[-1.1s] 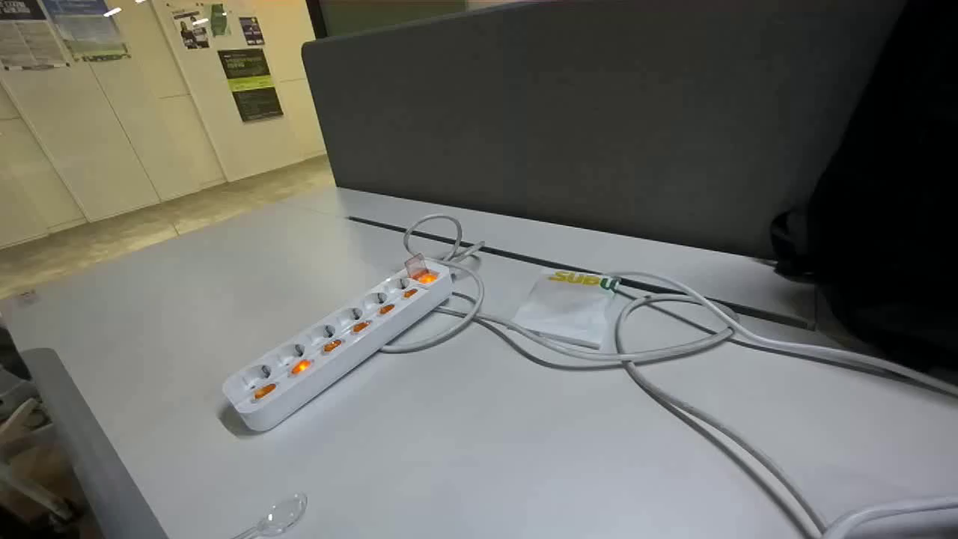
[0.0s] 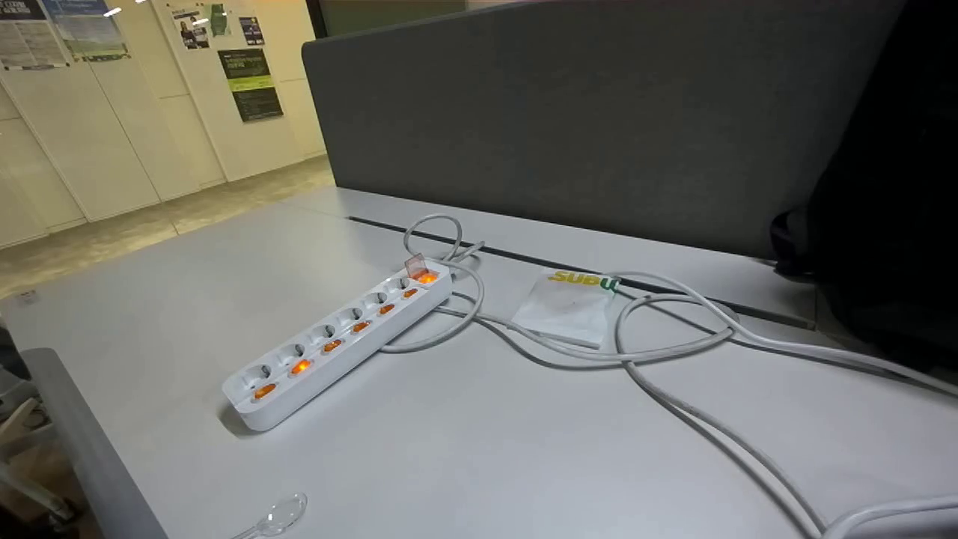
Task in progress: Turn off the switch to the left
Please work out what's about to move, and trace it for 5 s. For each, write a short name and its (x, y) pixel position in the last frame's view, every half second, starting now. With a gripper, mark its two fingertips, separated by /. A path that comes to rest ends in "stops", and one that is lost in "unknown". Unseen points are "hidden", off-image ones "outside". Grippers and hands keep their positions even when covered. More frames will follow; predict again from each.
gripper: outside outside outside (192, 307)/(186, 305) (242, 327)/(241, 326) (212, 385)/(212, 385) (220, 381)/(220, 381) (265, 358)/(264, 358) (286, 357)/(286, 357) (305, 372)/(305, 372) (307, 372)/(306, 372)

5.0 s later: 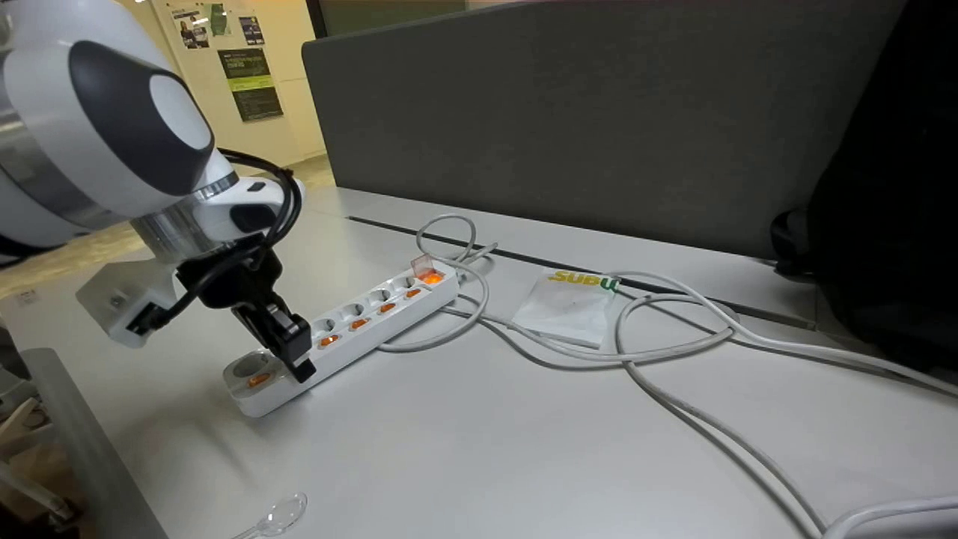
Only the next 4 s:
gripper: (307, 372)/(306, 372) (302, 352)/(302, 352) (304, 338)/(304, 338) (289, 341)/(289, 340) (294, 344)/(294, 344) stops

